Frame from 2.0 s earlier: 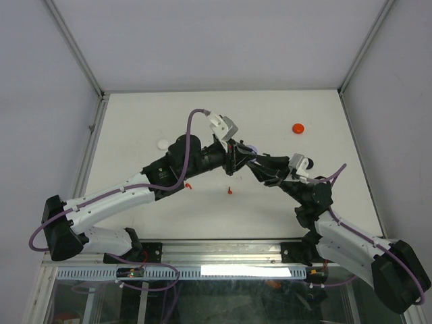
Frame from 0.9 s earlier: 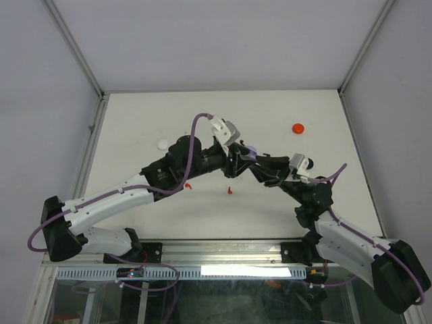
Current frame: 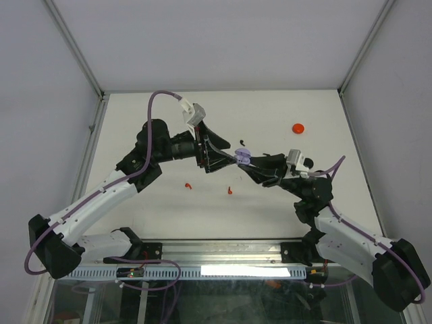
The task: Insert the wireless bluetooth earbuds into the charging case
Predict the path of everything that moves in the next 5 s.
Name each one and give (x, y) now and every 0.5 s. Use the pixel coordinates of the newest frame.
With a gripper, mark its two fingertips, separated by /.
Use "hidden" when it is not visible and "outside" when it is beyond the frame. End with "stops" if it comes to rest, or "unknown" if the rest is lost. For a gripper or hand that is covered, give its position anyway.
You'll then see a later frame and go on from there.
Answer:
purple charging case: (243, 157) (239, 158) (238, 161) (237, 164) (251, 170) (268, 179) (271, 186) (273, 189) stops
robot's left gripper: (230, 145)/(236, 159) (237, 152)/(241, 162) (238, 153)/(238, 164) (226, 148)/(230, 161) (180, 137)/(202, 143) (146, 141)/(170, 139) (144, 143)/(168, 140) (145, 145)/(168, 142) (147, 141)/(170, 139) (150, 137)/(169, 142) (157, 141)/(170, 146)
robot's right gripper: (239, 162)/(241, 157) (236, 164)/(238, 159) (235, 165)/(236, 160) (233, 167)/(234, 164) (250, 169)/(253, 168) (266, 180)/(269, 181) (268, 186)/(272, 188) (269, 184)/(281, 191) (271, 178)/(286, 182) stops

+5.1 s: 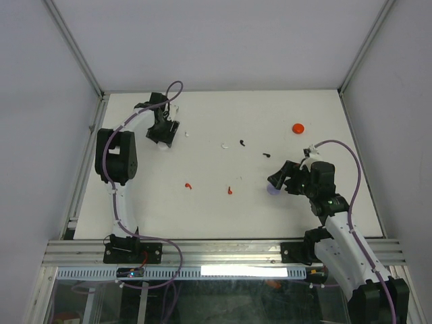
white charging case: (163, 144) (169, 141) (181, 140) (221, 148) hidden (240, 147) (240, 147) (240, 147) (240, 148) (240, 150) (238, 156)
robot's left gripper: (159, 142)/(171, 146) (163, 143)/(173, 145) (177, 137)/(188, 135) (215, 145)/(226, 143) (220, 142)/(229, 138) (229, 143)/(239, 140) (232, 145)/(241, 141) (231, 144)/(240, 141) (232, 144)/(242, 142) (221, 143)/(238, 146) (214, 140)/(226, 155)
robot's right gripper: (269, 178)/(284, 181) (267, 176)/(281, 177) (250, 173)/(262, 169) (237, 169)/(249, 160) (235, 162)/(245, 154) (232, 151)/(241, 145) (232, 147)/(238, 143) (232, 147)/(236, 143) (230, 148)/(234, 145) (232, 151)/(235, 147) (233, 158)/(235, 154)

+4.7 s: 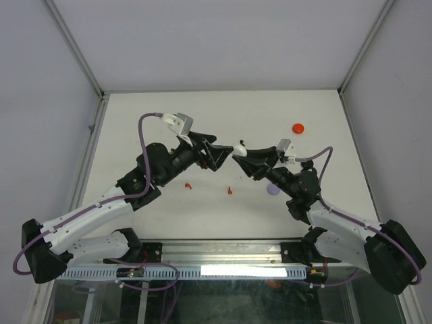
white charging case: (240, 151) (236, 159) (236, 162) (235, 164) (235, 166) (236, 166) (238, 166) (240, 165) (242, 164) stops
robot's left gripper: (216, 137)/(232, 147) (222, 149)/(230, 164) (229, 154)/(234, 165) (227, 150)/(231, 158) (226, 148)/(232, 157) (222, 146)/(231, 156) (203, 138)/(220, 143) (197, 135)/(213, 135) (199, 138)/(212, 138) (177, 126)/(189, 124) (183, 132)/(191, 131)
robot's right gripper: (234, 153)/(236, 149) (231, 162)/(233, 157) (230, 165)/(231, 161) (230, 169)/(231, 164) (229, 171)/(230, 166) (231, 172)/(232, 167) (234, 172)/(236, 167) (237, 168)/(240, 163) stops

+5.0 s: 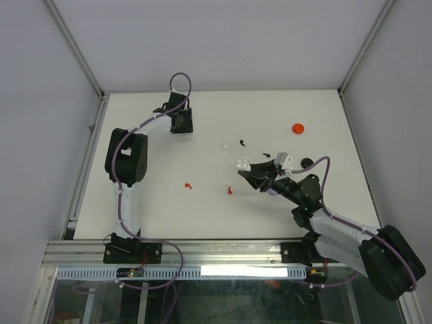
white charging case: (244, 165) (247, 166) (250, 167) stops
white earbud: (187, 134) hidden hidden hidden hidden (198, 159) (198, 159) hidden hidden (197, 161) (198, 161)
robot's left gripper: (183, 132)/(191, 131) (186, 133)/(191, 133) (200, 150)/(202, 151) (197, 162)/(205, 167) (188, 157)/(198, 162) (185, 152)/(196, 156) (196, 152)/(207, 157) (196, 160)/(205, 164) (195, 157)/(202, 159) (197, 159)/(202, 161) (198, 160)/(201, 161)
robot's right gripper: (239, 169)/(241, 164) (240, 169)/(243, 164) (245, 171)/(248, 167) (247, 173)/(250, 168) stops

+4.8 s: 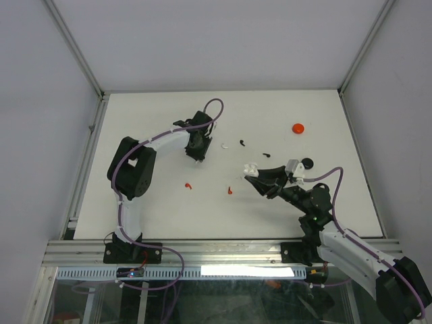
white charging case: (251, 170) (249, 165) (248, 161) (249, 156) (251, 152) (252, 151) (252, 152) (252, 152) (256, 154) (261, 156) (267, 158)
robot's left gripper: (198, 160)/(202, 161) (199, 158)/(202, 159) (214, 139)/(217, 139) (230, 139)/(232, 140) (243, 144)/(245, 145) (249, 147)/(251, 148) (250, 150)/(252, 151) (243, 149)/(252, 152) (235, 144)/(249, 150) (210, 136)/(225, 138) (212, 140)/(225, 141)
robot's right gripper: (246, 174)/(248, 170) (244, 174)/(247, 170) (240, 165)/(243, 161) (244, 157)/(248, 152) (245, 154)/(249, 150) (246, 154)/(249, 150) (246, 155)/(249, 150) (246, 156)/(249, 151) (249, 156)/(253, 152) (261, 159)/(265, 155) (260, 161)/(265, 157)

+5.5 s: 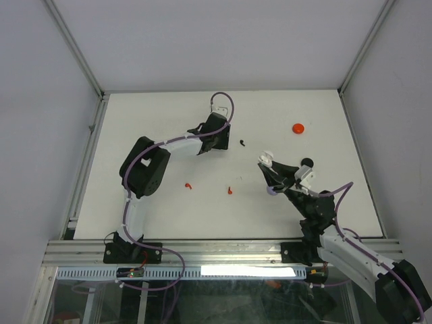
white charging case: (266, 159) (264, 159) (264, 159) (264, 159) (260, 161) (257, 161) (254, 161) stops
robot's left gripper: (217, 143)/(227, 144) (218, 143)/(225, 144) (220, 144)/(226, 145) (220, 147)/(223, 147) (223, 137)/(226, 139) (233, 136)/(237, 139) (243, 153)/(245, 157) (249, 161)/(250, 165) stops
robot's right gripper: (259, 161)/(263, 158) (258, 162)/(262, 158) (258, 162)/(262, 159) (258, 162)/(262, 159) (255, 164)/(258, 160) (251, 163)/(255, 159) (247, 165)/(250, 160) stops

